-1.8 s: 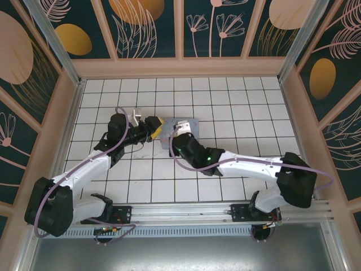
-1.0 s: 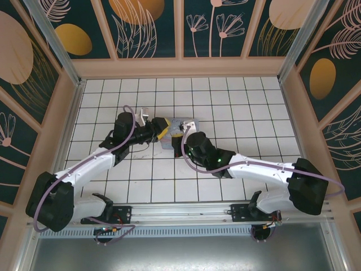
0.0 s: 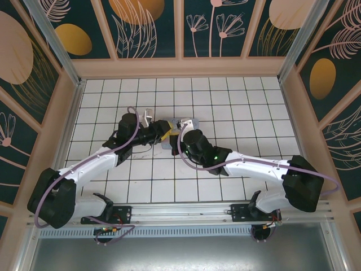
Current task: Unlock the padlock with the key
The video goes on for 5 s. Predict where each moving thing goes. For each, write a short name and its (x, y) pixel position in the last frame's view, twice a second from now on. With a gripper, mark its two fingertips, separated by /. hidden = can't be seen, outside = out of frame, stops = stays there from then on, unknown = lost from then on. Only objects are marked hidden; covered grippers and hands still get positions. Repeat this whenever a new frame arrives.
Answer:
robot's left gripper: (170, 130)/(173, 127) (172, 131)/(173, 128) (173, 130)/(173, 130) (173, 126)/(173, 125) (171, 118)/(171, 118) (170, 117)/(170, 117) (170, 116)/(170, 116) (170, 116)/(170, 116) (170, 117)/(170, 116) (169, 118)/(171, 116) (164, 119)/(170, 115)
robot's right gripper: (171, 135)/(172, 135) (172, 135)/(172, 135) (171, 135)/(173, 135) (189, 138)/(196, 138) (182, 127)/(186, 130) (177, 123)/(179, 124) (173, 122)/(174, 123) (171, 123)/(172, 124) (170, 123)/(171, 123) (171, 124)/(171, 124) (180, 130)/(180, 130)

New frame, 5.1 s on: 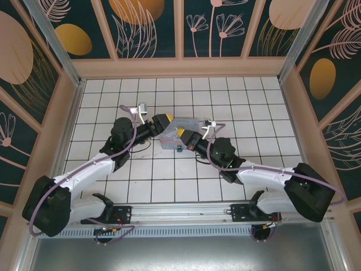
small silver keys on a ring: (173, 123) (175, 126) (175, 128) (175, 130) (174, 131) (173, 131) (173, 129) (171, 126) (167, 124) stops
robot's left gripper: (166, 121)/(172, 117) (170, 133)/(174, 125) (170, 133)/(173, 126) (171, 133)/(173, 128) (172, 133)/(173, 130) (173, 131)/(173, 131) (172, 125)/(172, 125) (168, 118)/(169, 118) (165, 117)/(165, 117) stops
robot's right gripper: (180, 130)/(180, 130) (174, 135)/(174, 135) (176, 135)/(176, 135) (174, 135)/(174, 135) (172, 136)/(172, 136) (171, 136)/(173, 135) (186, 131)/(194, 131) (183, 128)/(187, 132) (170, 125)/(171, 133) (166, 123)/(166, 130) (166, 122)/(165, 124)

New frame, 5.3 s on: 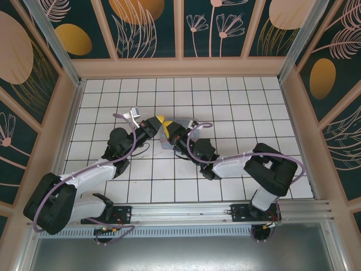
small silver keys on a ring: (165, 123) (166, 123) (166, 124) (167, 125) (168, 127) (168, 128) (171, 129) (173, 129) stops
robot's left gripper: (163, 117)/(163, 117) (162, 119)/(164, 117) (162, 122)/(164, 116) (164, 125)/(165, 120) (165, 126)/(165, 123) (165, 125)/(165, 125) (166, 125)/(166, 125) (171, 125)/(171, 125) (173, 124)/(173, 124) stops
robot's right gripper: (166, 122)/(165, 123) (166, 122)/(166, 122) (172, 127)/(172, 127) (171, 127)/(171, 127) (169, 126)/(169, 127) (169, 127)/(169, 127) (181, 131)/(183, 137) (192, 125)/(195, 128) (181, 122)/(190, 127) (203, 112)/(216, 124) (210, 122)/(226, 133)

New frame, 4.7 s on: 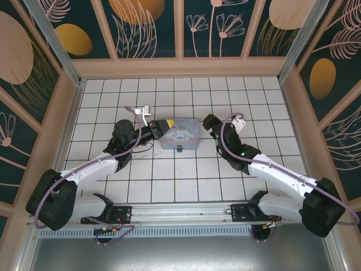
robot's right gripper: (211, 117)/(226, 129) (205, 130)/(219, 140) (187, 126)/(193, 130) (180, 124)/(183, 126) (176, 122)/(177, 123) (176, 123)/(177, 124) (176, 125)/(177, 126) (175, 125)/(176, 126) stops

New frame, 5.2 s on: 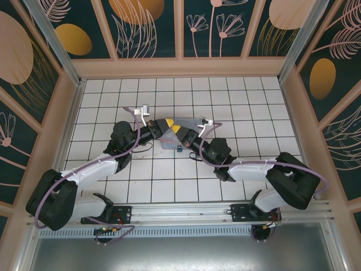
small silver keys on a ring: (173, 126) (174, 129) (178, 127) (182, 126) (188, 125) (187, 125) stops
robot's left gripper: (172, 121)/(173, 121) (173, 124)/(173, 124) (171, 124)/(172, 123) (160, 125)/(167, 122) (157, 145)/(167, 143) (165, 154)/(174, 153) (169, 154)/(178, 156) (172, 152)/(181, 154) (176, 149)/(183, 152) (179, 147)/(186, 150) (182, 147)/(189, 149)
robot's right gripper: (174, 127)/(175, 127) (176, 128)/(176, 128) (176, 128)/(176, 128) (185, 125)/(185, 125) (193, 125)/(193, 125) (192, 123)/(192, 123) (190, 123)/(190, 123) (191, 125)/(191, 125) (190, 128)/(190, 128) stops

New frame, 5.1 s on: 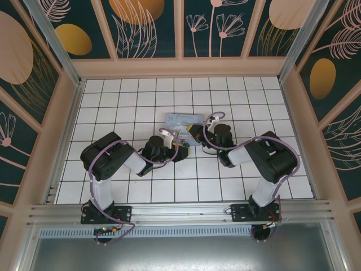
robot's left gripper: (183, 146)/(189, 149) (185, 146)/(191, 148) (185, 146)/(191, 147) (185, 146)/(191, 147) (185, 146)/(191, 146) (180, 143)/(188, 145) (180, 144)/(188, 147) (181, 141)/(190, 144) (187, 142)/(194, 145) stops

